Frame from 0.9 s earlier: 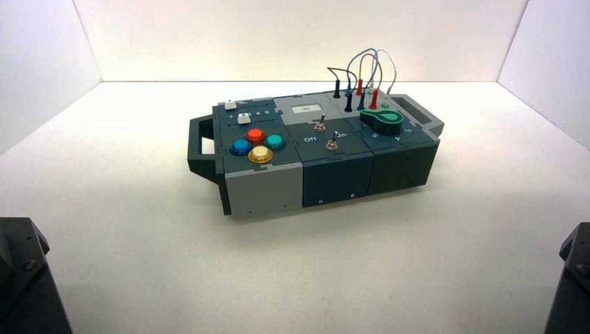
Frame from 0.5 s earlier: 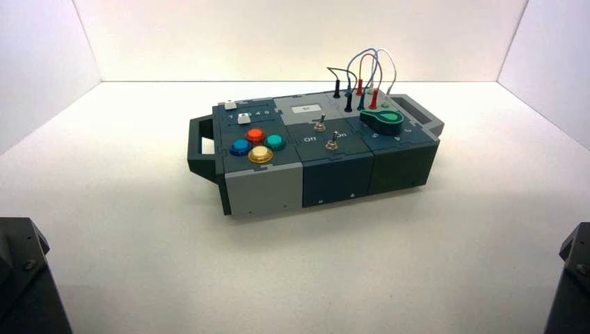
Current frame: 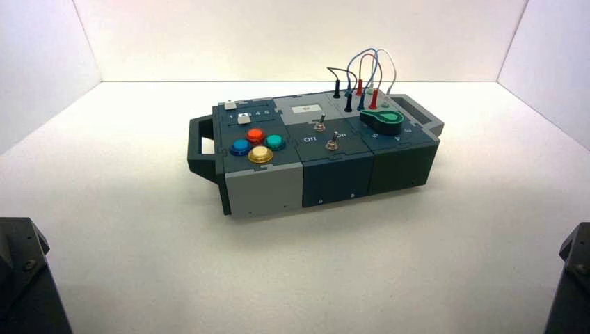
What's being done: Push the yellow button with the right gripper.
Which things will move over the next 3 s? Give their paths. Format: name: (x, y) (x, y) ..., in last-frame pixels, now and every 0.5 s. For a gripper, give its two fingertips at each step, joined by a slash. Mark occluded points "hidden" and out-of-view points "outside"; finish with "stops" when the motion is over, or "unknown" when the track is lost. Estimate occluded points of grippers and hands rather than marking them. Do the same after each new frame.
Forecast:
right gripper: outside (350, 4)/(354, 4) (319, 50)/(323, 50) (288, 97)/(291, 97) (263, 136)/(266, 136) (258, 144)/(261, 144) (255, 149)/(258, 149)

